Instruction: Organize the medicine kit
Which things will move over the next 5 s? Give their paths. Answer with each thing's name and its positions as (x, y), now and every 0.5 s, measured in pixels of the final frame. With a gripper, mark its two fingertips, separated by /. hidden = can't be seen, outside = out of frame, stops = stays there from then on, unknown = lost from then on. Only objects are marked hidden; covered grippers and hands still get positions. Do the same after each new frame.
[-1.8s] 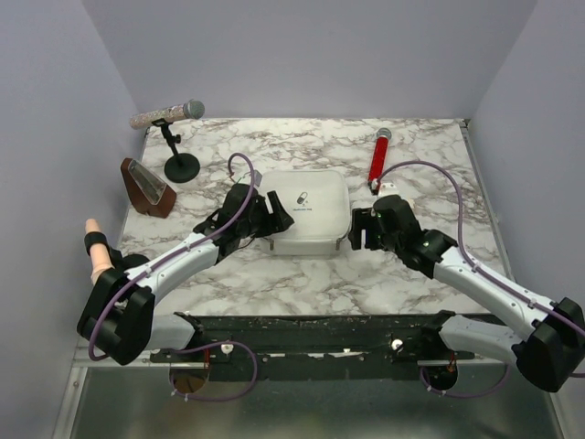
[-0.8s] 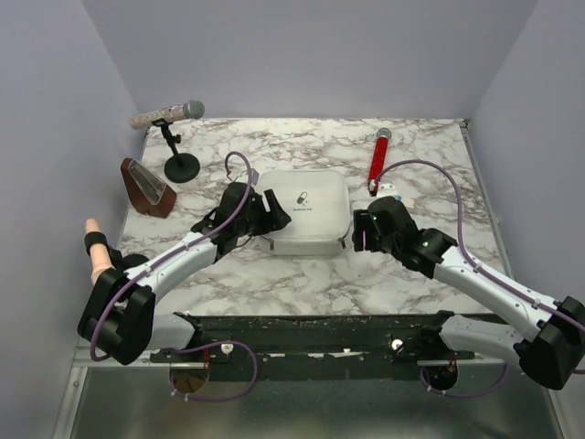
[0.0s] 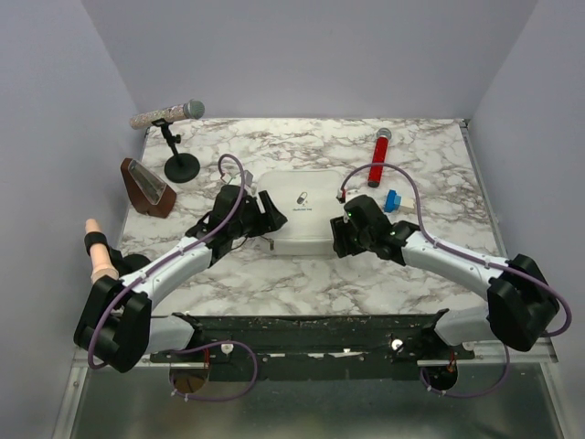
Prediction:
robot's left gripper: (266, 223)/(285, 218) (262, 222)/(281, 217) (260, 231)/(282, 222) (256, 260)/(277, 247) (259, 238)/(271, 229) (266, 215)/(266, 215) (265, 198)/(270, 196) (255, 203)/(277, 190) (269, 250)/(293, 237) (271, 234)/(275, 231) (260, 208)/(260, 208)
robot's right gripper: (335, 247)/(350, 242) (341, 245)/(343, 245) (341, 247)/(341, 247) (326, 257)/(326, 257) (312, 261)/(312, 261) (335, 253)/(335, 253) (346, 250)/(346, 250) (348, 251)/(348, 251) (347, 251)/(347, 251) (339, 256)/(339, 256) (331, 249)/(331, 249)

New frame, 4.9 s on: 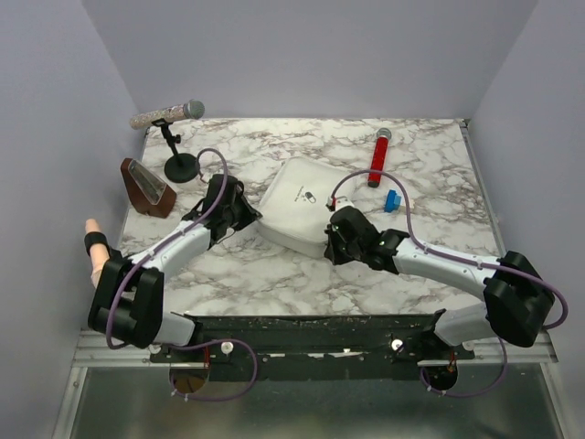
white zippered medicine case: (307, 207) (316, 199) (321, 199) (324, 201) (323, 204) (318, 207) (320, 206) (322, 206) (321, 206) (314, 206) (310, 206)
robot's left gripper: (258, 214)/(258, 214) (267, 202)/(267, 202) (234, 210)/(255, 196) (290, 235)/(311, 221) (296, 231)/(316, 219) (264, 217)/(264, 217) (250, 232)/(264, 222) (284, 236)/(304, 223) (286, 226)/(295, 221) (272, 216)/(272, 216) (270, 215)/(270, 215)
robot's right gripper: (330, 253)/(330, 253) (340, 240)/(340, 240) (348, 245)/(348, 245) (347, 246)/(347, 246) (341, 252)/(341, 252) (323, 256)/(323, 256) (337, 254)/(337, 254) (336, 255)/(336, 255) (327, 255)/(327, 255) (310, 253)/(310, 253) (336, 241)/(336, 241)

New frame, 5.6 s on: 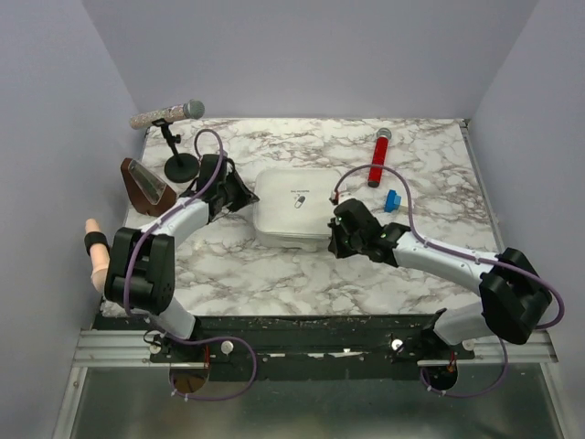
white zippered medicine case: (298, 209) (300, 211) (301, 212) (302, 213) (306, 212) (304, 212) (301, 210) (301, 205) (302, 202) (299, 198) (297, 195)
robot's left gripper: (255, 197)/(255, 197) (231, 193)/(249, 180) (270, 248)/(293, 233) (272, 241)/(293, 227) (275, 223)/(275, 223) (269, 218)/(269, 218) (264, 214)/(264, 214) (262, 210)/(262, 210) (261, 205)/(261, 205) (259, 203)/(259, 203) (255, 202)/(255, 202)
robot's right gripper: (334, 247)/(334, 247) (329, 257)/(329, 257) (327, 257)/(327, 257) (315, 263)/(315, 263) (318, 266)/(318, 266) (339, 249)/(339, 249) (354, 230)/(354, 230) (355, 217)/(355, 217) (355, 216)/(355, 216) (353, 205)/(353, 205) (360, 192)/(369, 191)

